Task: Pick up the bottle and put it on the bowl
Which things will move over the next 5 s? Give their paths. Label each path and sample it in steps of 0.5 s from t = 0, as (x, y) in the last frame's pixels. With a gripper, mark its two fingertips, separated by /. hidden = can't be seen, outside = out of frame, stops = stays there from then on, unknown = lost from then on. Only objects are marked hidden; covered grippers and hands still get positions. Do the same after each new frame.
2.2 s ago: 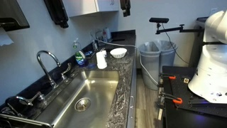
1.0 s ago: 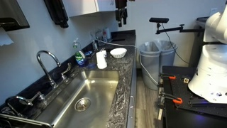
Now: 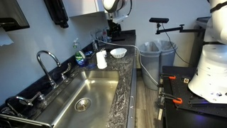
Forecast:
gripper: (119, 37)/(112, 40) (118, 36)/(111, 40) (117, 42)/(111, 45) (114, 45)/(107, 48) (110, 45)/(103, 48) (108, 46)/(102, 49) (108, 48)/(102, 51) (111, 51)/(104, 53) (109, 49)/(103, 51) (108, 50)/(101, 52) (108, 51)/(102, 53)

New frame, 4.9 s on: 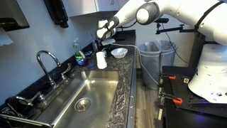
small white bottle: (104, 54) (104, 54) (104, 54) (105, 49) (105, 45) (106, 41) (112, 41) (118, 44) (120, 48) (120, 51) (119, 53)
gripper: (108, 51)/(101, 53) (108, 52)/(101, 54) (106, 54)/(103, 55) (104, 50)/(101, 51) (104, 44)/(101, 45) (107, 40)/(104, 42) (113, 41)/(110, 43) (120, 44)/(116, 46) (123, 47)/(119, 49) (121, 50)/(118, 52) (121, 52)/(117, 54)

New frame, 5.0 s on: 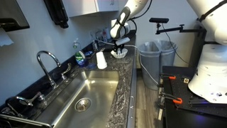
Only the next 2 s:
gripper: (121, 52)/(117, 54) (121, 53)/(117, 55) (121, 49)/(114, 52) (119, 43)/(112, 45) (122, 41)/(115, 43)

